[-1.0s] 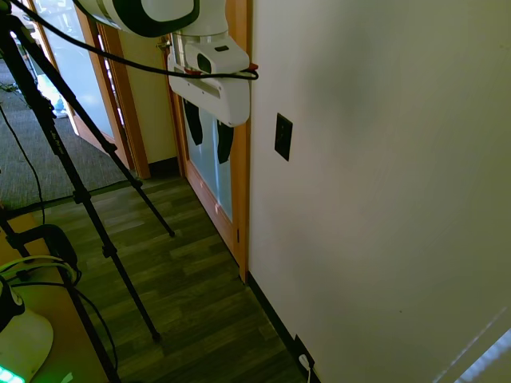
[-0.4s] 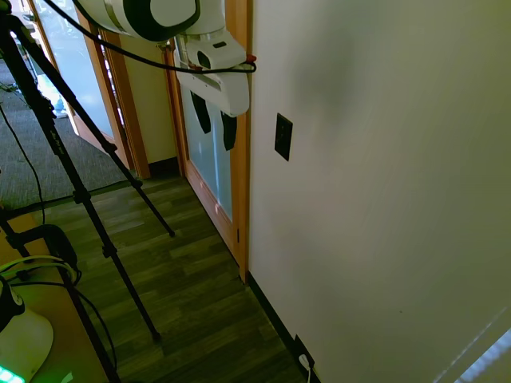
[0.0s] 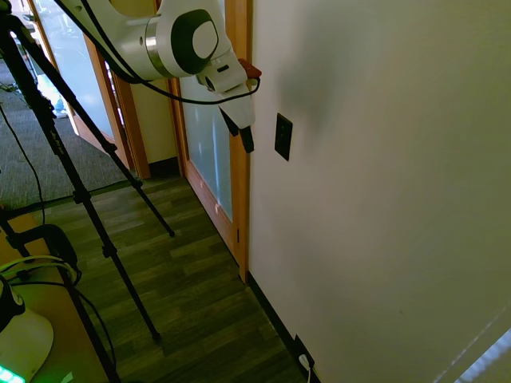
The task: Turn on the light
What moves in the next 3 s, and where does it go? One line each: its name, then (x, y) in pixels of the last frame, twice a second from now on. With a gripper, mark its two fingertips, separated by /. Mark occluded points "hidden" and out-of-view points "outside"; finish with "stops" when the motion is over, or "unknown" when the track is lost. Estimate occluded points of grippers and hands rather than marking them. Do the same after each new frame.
robot gripper: (235, 136)/(249, 152) (246, 134)/(261, 150) (265, 137)/(279, 152) (271, 143)/(281, 152) (277, 148)/(281, 152) (278, 147)/(281, 150) (279, 139)/(282, 141)

